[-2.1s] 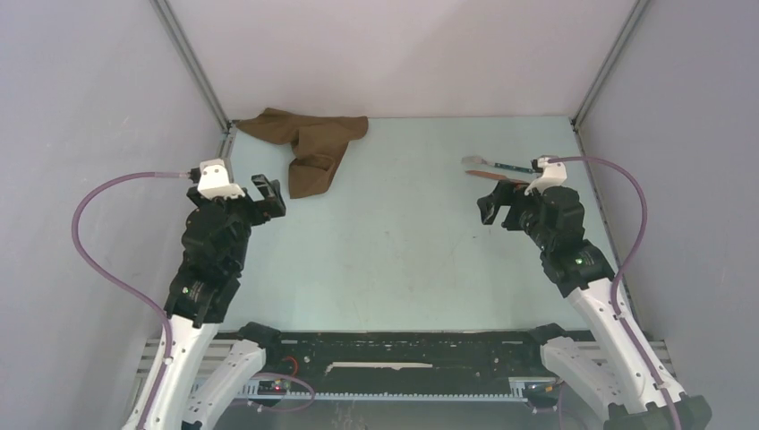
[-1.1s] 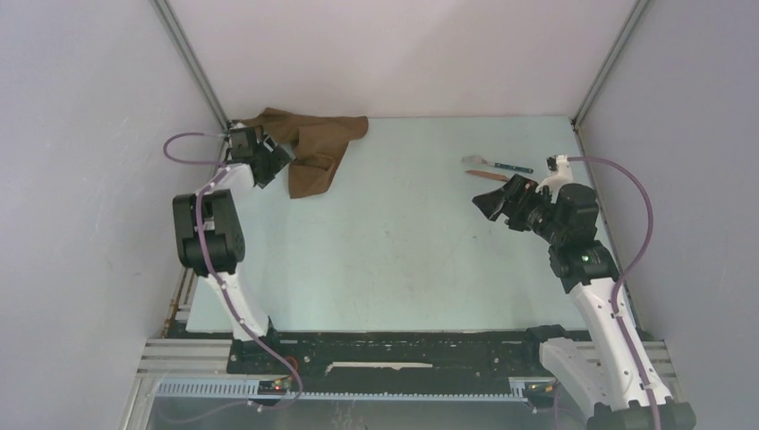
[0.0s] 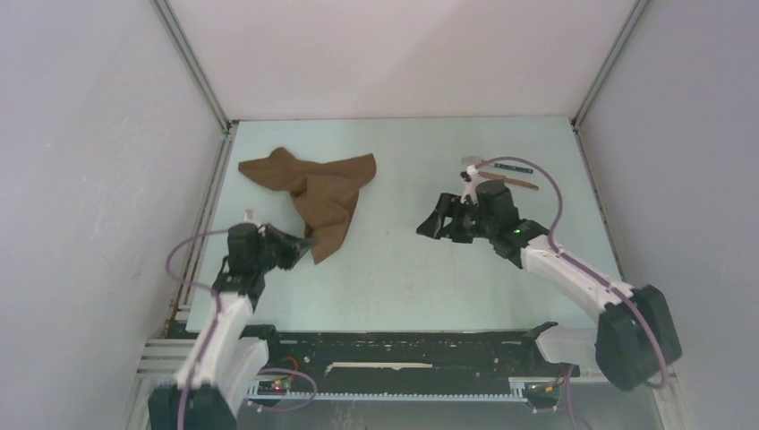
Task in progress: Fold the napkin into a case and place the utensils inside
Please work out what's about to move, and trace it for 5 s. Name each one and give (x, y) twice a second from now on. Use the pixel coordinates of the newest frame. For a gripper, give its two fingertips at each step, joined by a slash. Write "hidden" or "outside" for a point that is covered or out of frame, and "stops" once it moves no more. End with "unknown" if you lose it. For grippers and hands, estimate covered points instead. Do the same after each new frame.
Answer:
brown cloth napkin: (317, 194) (304, 234) (304, 239) (304, 239) (308, 238) (371, 233) (392, 246) (399, 250) (402, 251) (404, 247) (406, 244)
robot's left gripper: (312, 241)/(312, 241) (266, 277)/(266, 277) (267, 284)/(267, 284) (269, 282)/(269, 282) (273, 280)/(273, 280) (320, 270)/(320, 270) (331, 297)/(331, 297) (326, 311)/(328, 310) (296, 262)/(319, 242) (301, 226)/(322, 206) (302, 229)/(317, 214)
robot's right gripper: (419, 230)/(439, 233) (383, 205)/(402, 214) (370, 220)/(390, 224) (365, 225)/(384, 227) (385, 227)/(385, 227) (476, 249)/(476, 249) (506, 274)/(506, 274) (494, 276)/(507, 286) (429, 201)/(455, 202) (405, 178)/(426, 172) (429, 175)/(440, 173)

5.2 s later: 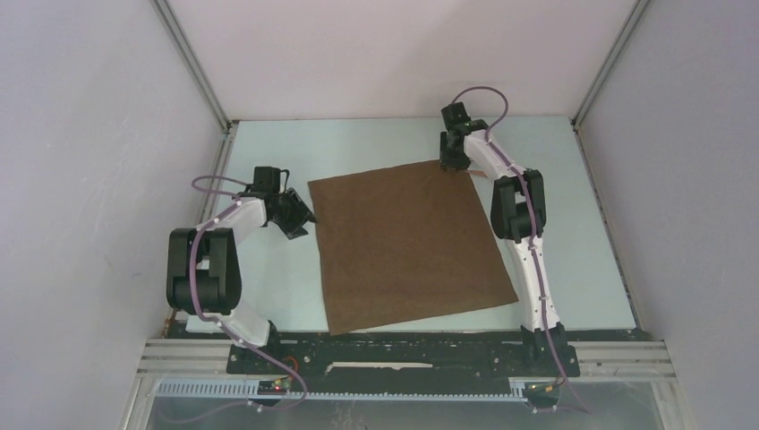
brown cloth napkin: (407, 242) (408, 242) (408, 242) (408, 242) (403, 242) (384, 243) (384, 244) (385, 244) (385, 240) (379, 234) (377, 233)
robot's left gripper: (307, 231)/(317, 222) (311, 223)/(320, 216) (338, 208)/(352, 195) (324, 205)/(338, 186) (304, 203)/(320, 184) (284, 196)/(304, 178) (300, 203)/(317, 185) (303, 204)/(317, 184) (305, 196)/(314, 173) (303, 189)/(308, 165) (279, 189)/(299, 172)
robot's right gripper: (446, 170)/(456, 170) (443, 168)/(457, 169) (426, 171)/(453, 172) (408, 226)/(436, 224) (354, 255)/(377, 251) (309, 253)/(330, 250) (340, 220)/(365, 219) (394, 173)/(415, 180) (402, 162)/(421, 170) (403, 146)/(420, 157) (427, 171)/(450, 182)

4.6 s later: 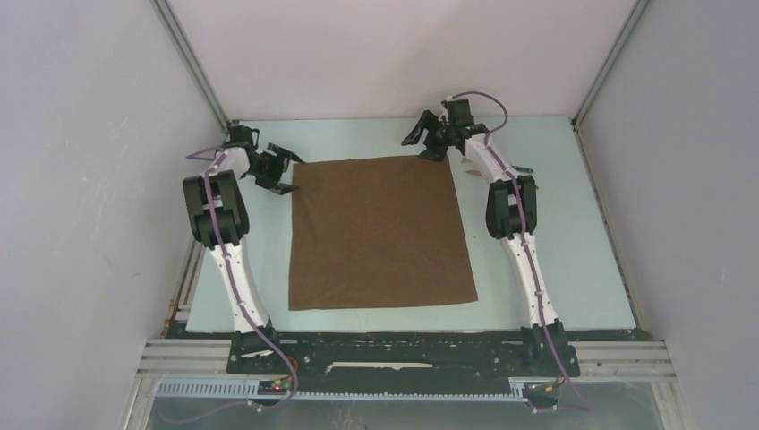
robot's left gripper: (298, 188)/(305, 165) (296, 189)/(321, 179) (295, 197)/(325, 194) (296, 194)/(324, 191) (298, 194)/(326, 191) (298, 193)/(326, 191) (298, 193)/(326, 191) (276, 271)/(299, 256) (278, 312)/(294, 297) (287, 312)/(300, 296) (289, 311)/(299, 297)
robot's right gripper: (405, 144)/(421, 156) (441, 193)/(469, 203) (462, 280)/(489, 294) (461, 290)/(481, 301) (466, 293)/(479, 300) (466, 293)/(479, 302) (467, 294)/(468, 295) stops

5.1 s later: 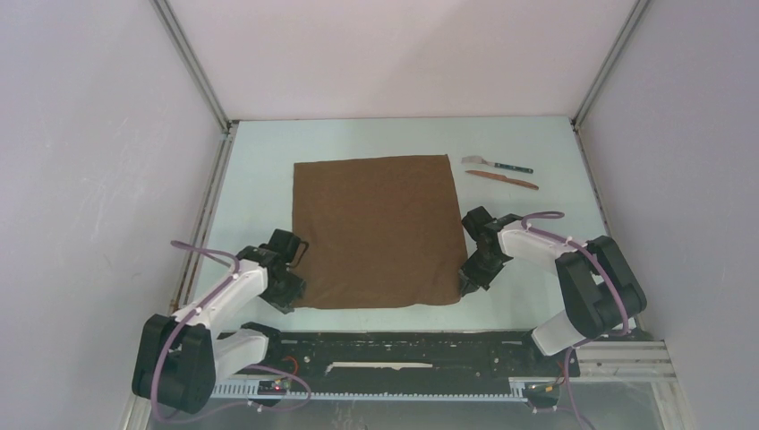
brown cloth napkin: (377, 233) (376, 230) (366, 221) (355, 235) (370, 251) (373, 244) (371, 230) (371, 238) stops
robot's left gripper: (291, 307)/(298, 297) (292, 297)/(292, 297) (268, 222)/(268, 222) (202, 189)/(202, 189) (280, 160)/(280, 160) (288, 164)/(288, 164) (292, 209)/(292, 209) (299, 267)/(299, 267) (294, 274)/(294, 274) (295, 280)/(295, 280) (294, 280)/(294, 280)
robot's right gripper: (463, 295)/(463, 295) (464, 293)/(464, 293) (464, 219)/(464, 219) (510, 196)/(510, 196) (456, 162)/(456, 162) (433, 148)/(433, 148) (443, 186)/(443, 186) (454, 239)/(454, 239) (456, 245)/(456, 245) (455, 249)/(455, 249) (455, 253)/(455, 253)

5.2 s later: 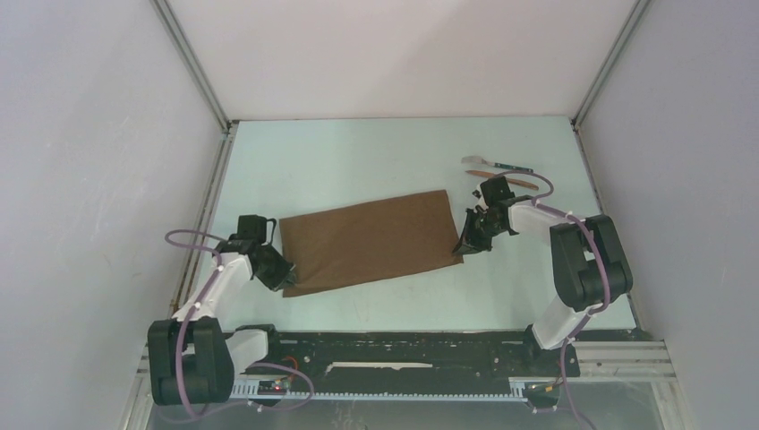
robot's left gripper: (295, 282)/(295, 282) (292, 285)/(292, 285) (293, 288)/(293, 288) (293, 288)/(293, 288) (293, 288)/(293, 288) (291, 290)/(293, 288) (280, 282)/(294, 265) (285, 298)/(299, 283) (280, 298)/(286, 291) (281, 296)/(287, 289) (284, 291)/(284, 291)
robot's right gripper: (455, 253)/(455, 253) (454, 253)/(454, 253) (454, 255)/(454, 255) (452, 254)/(454, 255) (453, 243)/(467, 246) (447, 247)/(461, 249) (434, 252)/(448, 254) (420, 252)/(436, 255) stops

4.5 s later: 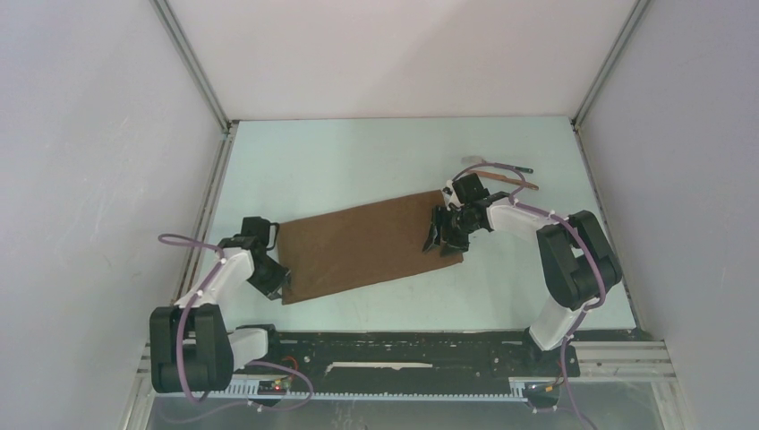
robot's left gripper: (281, 295)/(287, 288) (283, 291)/(283, 291) (282, 295)/(282, 295) (282, 297)/(282, 297) (274, 296)/(283, 286) (293, 301)/(296, 297) (287, 299)/(294, 291) (285, 299)/(295, 286) (316, 231)/(328, 211) (292, 225)/(297, 203) (276, 222)/(281, 198)
robot's right gripper: (424, 251)/(439, 254) (424, 252)/(439, 255) (423, 254)/(439, 257) (414, 255)/(431, 257) (416, 253)/(433, 256) (420, 249)/(438, 253) (431, 243)/(450, 249) (432, 248)/(452, 254) (389, 205)/(405, 215) (403, 186)/(411, 202) (409, 174)/(417, 193)

